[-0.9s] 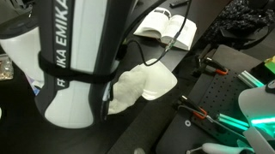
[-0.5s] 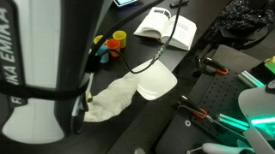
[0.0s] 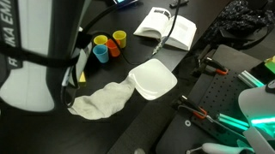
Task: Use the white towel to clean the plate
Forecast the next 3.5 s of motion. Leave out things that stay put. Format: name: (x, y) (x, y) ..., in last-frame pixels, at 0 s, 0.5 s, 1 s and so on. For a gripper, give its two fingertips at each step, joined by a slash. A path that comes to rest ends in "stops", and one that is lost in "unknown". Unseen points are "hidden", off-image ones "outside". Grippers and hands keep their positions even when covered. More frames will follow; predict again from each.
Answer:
white towel: (103, 101) (108, 96) (114, 97) stops
gripper: (64, 101)/(64, 102) (78, 77)/(78, 77) (104, 84)/(104, 84) (110, 86)/(110, 90) (110, 86)/(110, 90) (108, 83)/(108, 95) (96, 71)/(97, 88) (104, 44)/(105, 60)

